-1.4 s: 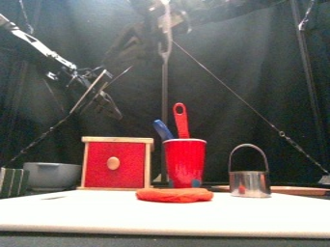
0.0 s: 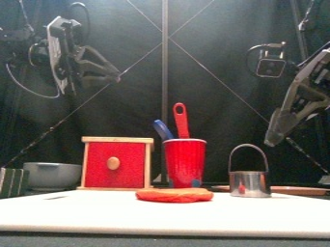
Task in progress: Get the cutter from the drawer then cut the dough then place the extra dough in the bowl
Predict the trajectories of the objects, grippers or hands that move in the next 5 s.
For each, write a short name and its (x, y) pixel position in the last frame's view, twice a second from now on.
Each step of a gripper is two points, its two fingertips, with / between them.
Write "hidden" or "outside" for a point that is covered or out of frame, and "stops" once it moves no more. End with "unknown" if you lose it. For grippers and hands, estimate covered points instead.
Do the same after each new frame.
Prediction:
round metal cutter with handle: (250, 175) (250, 175) (248, 174) (234, 162) (205, 142) (177, 142) (165, 146) (168, 152) (171, 158) (175, 161) (176, 163)
left gripper: (121, 78)/(119, 81) (123, 79)/(122, 83) (123, 79)/(122, 83) (123, 79)/(121, 83) (122, 81)/(120, 85) (120, 84)/(118, 89) (117, 87)/(116, 92) (116, 89)/(114, 93) stops
right gripper: (271, 145)/(266, 143) (266, 161)/(257, 160) (259, 163)/(252, 162) (240, 149)/(237, 147) (209, 126)/(206, 124) (178, 120)/(175, 117) (162, 120)/(159, 117) (166, 128)/(163, 125) (173, 139)/(170, 137) (179, 150)/(176, 147) (183, 154)/(180, 151)

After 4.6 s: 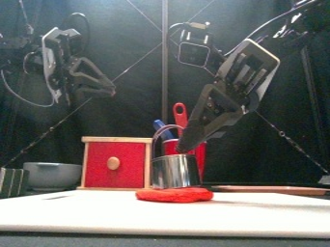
left gripper: (115, 90)/(114, 94) (115, 90)/(114, 95) (115, 90)/(113, 95) (115, 90)/(113, 95) (115, 86)/(114, 91) (116, 77)/(114, 82) (119, 79)/(118, 85) (130, 93)/(129, 100) (145, 112)/(143, 119) (154, 125)/(152, 132) (153, 130)/(153, 137)
right gripper: (180, 152)/(177, 149) (184, 155)/(181, 152) (190, 153)/(185, 149) (196, 148)/(190, 144) (205, 109)/(198, 115) (216, 48)/(209, 73) (222, 62)/(215, 86) (226, 94)/(218, 113) (224, 107)/(219, 123) (218, 117)/(216, 130) (208, 120)/(208, 133)

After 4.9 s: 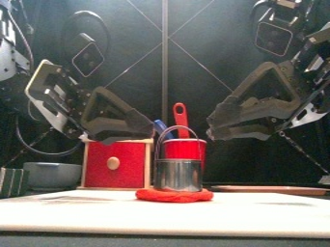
left gripper: (154, 128)/(153, 136) (154, 133)/(155, 141) (153, 138)/(154, 145) (156, 138)/(157, 145) (162, 141)/(162, 148) (164, 146)/(164, 153) (164, 149)/(165, 155) (165, 151)/(165, 156) (165, 154)/(165, 158) (165, 157)/(165, 161) (166, 159)/(166, 163)
right gripper: (208, 120)/(208, 134) (205, 121)/(206, 135) (203, 125)/(204, 138) (199, 130)/(201, 142) (194, 133)/(197, 145) (192, 138)/(195, 147) (191, 143)/(194, 151) (190, 150)/(192, 155) (188, 154)/(190, 158) (187, 158)/(189, 161) (186, 160)/(188, 163)

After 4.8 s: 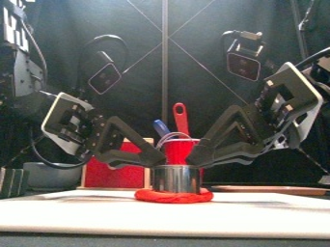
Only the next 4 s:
left gripper: (166, 159)/(166, 162) (166, 160)/(166, 164) (167, 161)/(167, 165) (167, 161)/(167, 165) (168, 161)/(167, 165) (167, 159)/(167, 164) (161, 157)/(161, 161) (154, 159)/(155, 162) (149, 164)/(150, 164)
right gripper: (186, 160)/(189, 163) (185, 161)/(188, 164) (184, 163)/(187, 166) (184, 163)/(186, 166) (183, 163)/(186, 166) (182, 162)/(185, 165) (181, 161)/(184, 165) (178, 159)/(182, 163) (175, 154)/(179, 162)

